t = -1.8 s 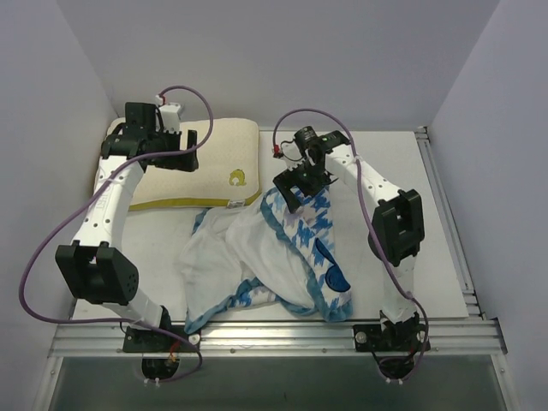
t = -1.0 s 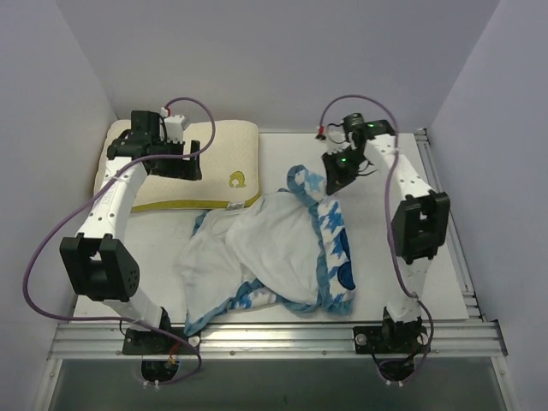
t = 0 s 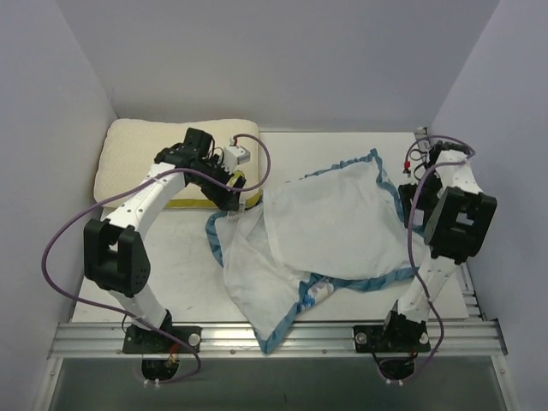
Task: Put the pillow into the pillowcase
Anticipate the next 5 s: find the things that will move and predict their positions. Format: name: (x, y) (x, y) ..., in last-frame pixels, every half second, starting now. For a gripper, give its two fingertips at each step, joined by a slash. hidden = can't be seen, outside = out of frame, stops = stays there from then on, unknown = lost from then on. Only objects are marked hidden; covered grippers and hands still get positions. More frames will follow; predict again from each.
cream pillow with yellow trim: (177, 164) (177, 164) (177, 164) (177, 164) (177, 164) (177, 164) (177, 164) (174, 169) (173, 181) (176, 187) (174, 186)
white pillowcase with blue trim: (313, 237) (320, 233) (321, 233) (322, 233) (327, 239) (331, 245) (330, 247) (332, 247) (336, 249) stops
robot's left gripper: (223, 193)/(238, 208) (249, 215)/(255, 234) (279, 257)/(282, 281) (302, 288)/(310, 311) (311, 314)/(311, 314) (297, 248)/(299, 274) (220, 151)/(239, 166) (177, 165)/(197, 177) (164, 181)/(185, 190) (201, 150)/(203, 174) (217, 185)/(216, 193)
robot's right gripper: (406, 227)/(422, 226) (408, 205)/(429, 203) (405, 236)/(427, 242) (402, 240)/(417, 245) (419, 229)/(421, 230) (409, 211)/(437, 210) (327, 210)/(347, 202) (348, 193)/(367, 188) (352, 197)/(376, 189) (358, 211)/(382, 203) (359, 214)/(383, 206)

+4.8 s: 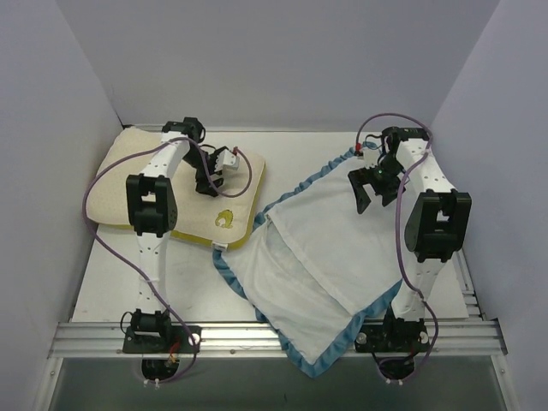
cream pillow with yellow trim: (176, 187) (171, 184) (164, 186) (166, 219) (172, 239) (172, 242) (170, 242) stops
white pillowcase with blue trim: (337, 250) (337, 250) (339, 248) (346, 239) (352, 233) stops
robot's left gripper: (221, 177)/(217, 197) (211, 175)/(211, 175) (174, 165)/(174, 165) (187, 202)/(187, 202) (204, 205)/(214, 212) (214, 199)/(221, 218) (219, 221)/(219, 221) (215, 221)/(215, 221) stops
robot's right gripper: (359, 213)/(383, 205) (357, 211)/(381, 204) (335, 209)/(350, 202) (365, 181)/(380, 175) (341, 190)/(363, 178) (343, 223)/(368, 215) (328, 219)/(348, 213) (306, 238)/(318, 230) (317, 237)/(318, 235) (341, 219)/(343, 218) (319, 235)/(333, 228)

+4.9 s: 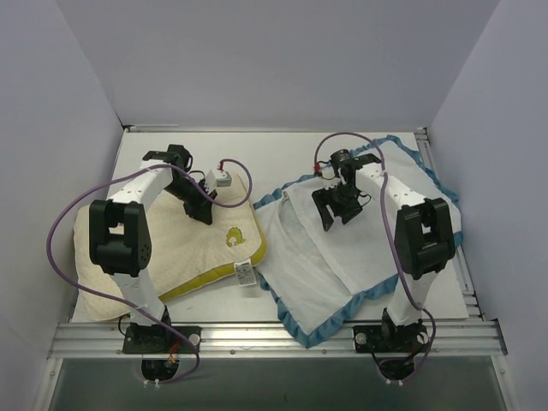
cream pillow with yellow trim: (167, 244) (166, 245) (166, 245) (183, 250) (228, 261) (241, 257) (257, 258) (258, 237) (253, 233) (251, 229) (249, 220)
white pillowcase with blue trim: (353, 232) (353, 232) (353, 232) (354, 231) (355, 229) (356, 229) (358, 229) (357, 211) (354, 210) (353, 205) (353, 203)
robot's left gripper: (211, 222)/(211, 222) (211, 224)/(211, 224) (210, 224)/(210, 224) (209, 219)/(209, 219) (263, 247)/(263, 247) (283, 248)/(283, 248) (298, 240)/(298, 240) (288, 209)/(301, 220) (308, 227)/(307, 256) (311, 242)/(311, 242) (305, 240)/(305, 240)
robot's right gripper: (325, 230)/(342, 223) (314, 246)/(326, 239) (321, 240)/(325, 237) (332, 230)/(334, 230) (335, 215)/(337, 215) (335, 219)/(337, 219) (333, 226)/(335, 226) (332, 223)/(334, 223) (337, 225)/(338, 225) (344, 234)/(358, 235) (338, 239)/(354, 239)

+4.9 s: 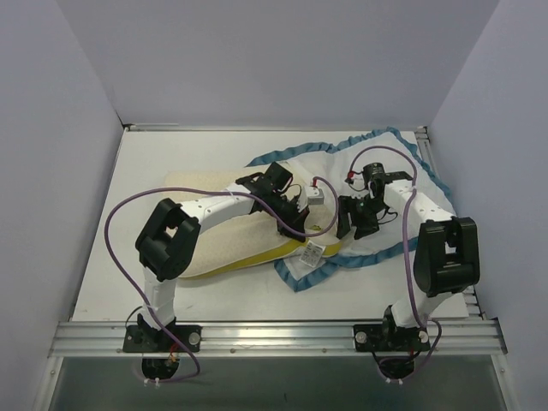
cream pillow with yellow trim: (249, 220) (249, 220) (249, 220) (248, 219) (253, 219) (260, 218) (266, 218) (270, 217) (272, 217) (272, 216) (270, 210)
robot's left gripper: (305, 241)/(305, 241) (305, 239)/(305, 239) (305, 239)/(305, 239) (302, 237)/(302, 237) (302, 237)/(302, 237) (310, 223)/(310, 223) (329, 210)/(329, 210) (325, 204)/(341, 207) (255, 177)/(272, 189) (290, 237)/(295, 263) (283, 233)/(289, 243)
robot's right gripper: (339, 238)/(355, 238) (342, 236)/(355, 236) (340, 238)/(351, 238) (351, 227)/(363, 228) (344, 239)/(353, 239) (347, 236)/(349, 236) (341, 240)/(343, 240) (344, 231)/(346, 231) (348, 223)/(363, 219) (344, 247)/(366, 252) (330, 264)/(353, 272)

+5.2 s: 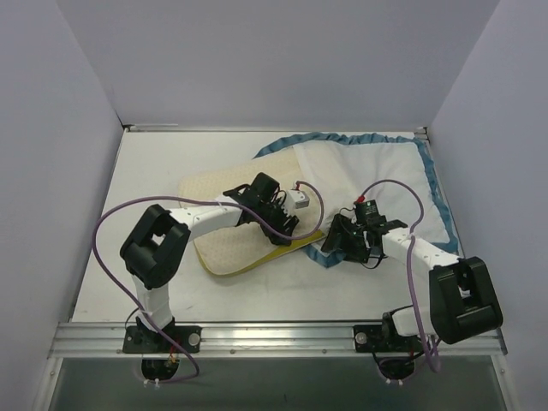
cream pillow with yellow trim: (269, 208) (267, 213) (275, 216) (271, 226) (268, 234) (266, 240) (271, 246) (277, 252) (284, 254) (270, 244) (265, 242)
white pillowcase with blue trim: (358, 196) (354, 191) (360, 196) (358, 205) (358, 210) (359, 223) (364, 230) (370, 235) (372, 236) (352, 216) (335, 201)
robot's left gripper: (284, 233)/(290, 244) (296, 233)/(296, 233) (302, 235)/(302, 235) (293, 249)/(293, 249) (257, 190)/(269, 203) (244, 196)/(254, 206) (255, 212)/(255, 212) (266, 222)/(266, 222) (273, 221)/(273, 221) (272, 215)/(272, 215) (219, 204)/(219, 204)
robot's right gripper: (323, 249)/(344, 258) (300, 254)/(303, 254) (298, 263)/(301, 263) (316, 227)/(326, 224) (314, 246)/(326, 242) (307, 247)/(323, 243) (297, 152)/(319, 140) (293, 195)/(306, 180) (285, 188)/(287, 186) (259, 188)/(261, 188) (300, 160)/(323, 165)

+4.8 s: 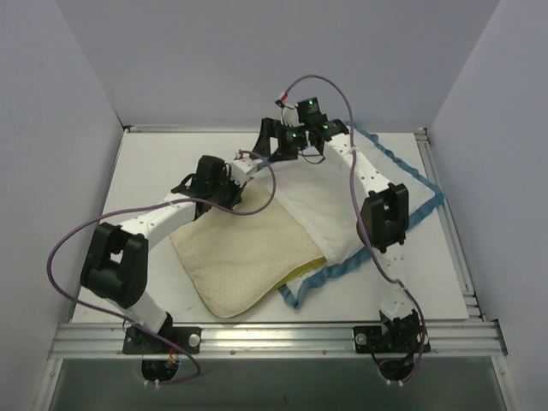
cream pillow with yellow trim: (261, 238) (271, 247) (303, 255) (338, 260) (284, 247) (255, 237) (254, 237) (256, 230) (262, 213) (264, 207) (260, 214)
white pillowcase with blue trim: (339, 203) (330, 198) (319, 197) (310, 197) (279, 187) (259, 180) (259, 179) (260, 177) (266, 177) (270, 178) (259, 173)
robot's left gripper: (240, 199)/(240, 199) (225, 215)/(226, 215) (252, 210)/(272, 229) (286, 238)/(305, 259) (243, 214)/(260, 224) (217, 201)/(235, 211) (280, 224)/(302, 240) (282, 224)/(282, 224) (287, 172)/(287, 172) (280, 203)/(296, 211) (197, 154)/(219, 153)
robot's right gripper: (251, 157)/(271, 159) (324, 214)/(349, 218) (324, 179)/(346, 187) (357, 228)/(377, 242) (296, 229)/(313, 241) (324, 207)/(342, 218) (312, 226)/(327, 233) (309, 238)/(311, 239) (314, 253)/(315, 253) (330, 238)/(341, 245) (286, 202)/(309, 186)

